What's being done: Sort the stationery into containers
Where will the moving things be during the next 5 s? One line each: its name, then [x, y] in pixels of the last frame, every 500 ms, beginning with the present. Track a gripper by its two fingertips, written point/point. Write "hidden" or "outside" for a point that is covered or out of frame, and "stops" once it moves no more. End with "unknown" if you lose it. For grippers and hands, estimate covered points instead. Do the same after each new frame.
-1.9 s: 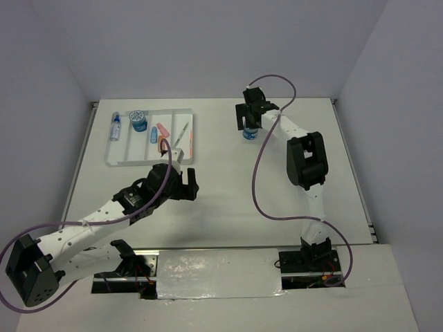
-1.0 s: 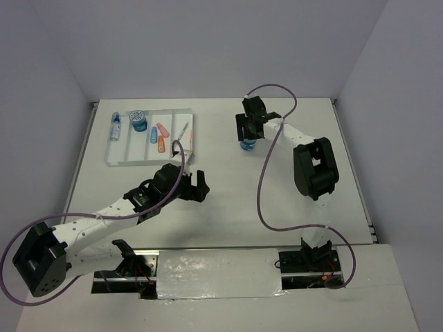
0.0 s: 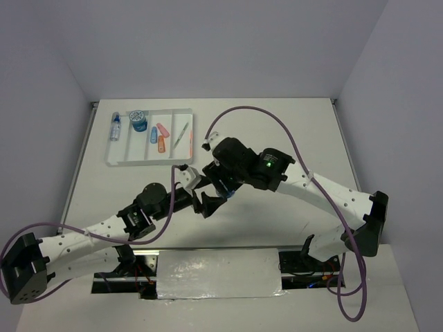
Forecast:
blue jar with patterned lid: [226, 189] [227, 191] [225, 191] [224, 190] [222, 190] [218, 188] [215, 186] [210, 180] hidden hidden hidden
robot's left gripper: [215, 180]/[227, 199] [216, 183]/[227, 200] [213, 180]/[226, 198] [218, 185]/[224, 195] [214, 184]/[223, 198] [211, 183]/[221, 197] [208, 180]/[219, 194] [205, 180]/[217, 193] [198, 176]/[211, 186] [128, 142]/[144, 134] [113, 137]/[127, 128]
robot's right gripper: [218, 188]/[233, 174] [218, 192]/[233, 177] [216, 192]/[230, 178] [214, 191]/[228, 177] [211, 193]/[225, 178] [209, 192]/[223, 177] [204, 190]/[220, 173] [203, 188]/[220, 170] [218, 169]/[238, 159] [229, 165]/[249, 155] [230, 171]/[249, 159]

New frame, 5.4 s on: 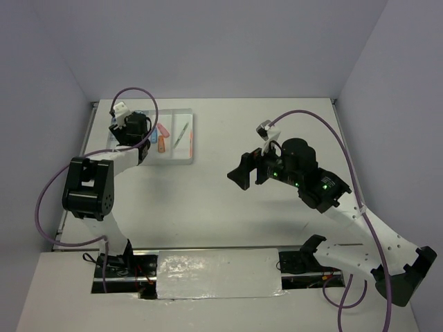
robot's left gripper: [121, 135]/[135, 127] [126, 138]/[139, 130] [127, 140]/[140, 132] [126, 141]/[139, 134] [127, 143]/[140, 136] [128, 134]/[140, 127] [126, 136]/[139, 129] [125, 138]/[140, 130] [125, 136]/[139, 128] [128, 133]/[137, 128] [130, 135]/[137, 131]

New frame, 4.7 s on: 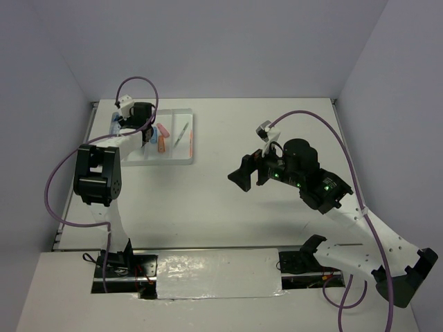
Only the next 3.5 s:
robot's left gripper: [128, 133]/[137, 128] [131, 137]/[138, 133] [134, 147]/[140, 144] [126, 133]/[145, 123] [95, 148]/[119, 134] [76, 186]/[102, 172] stops
robot's right gripper: [229, 175]/[247, 161] [230, 175]/[248, 161] [231, 175]/[248, 161] [231, 174]/[248, 160] [263, 160]/[288, 154] [297, 162]/[324, 161] stops

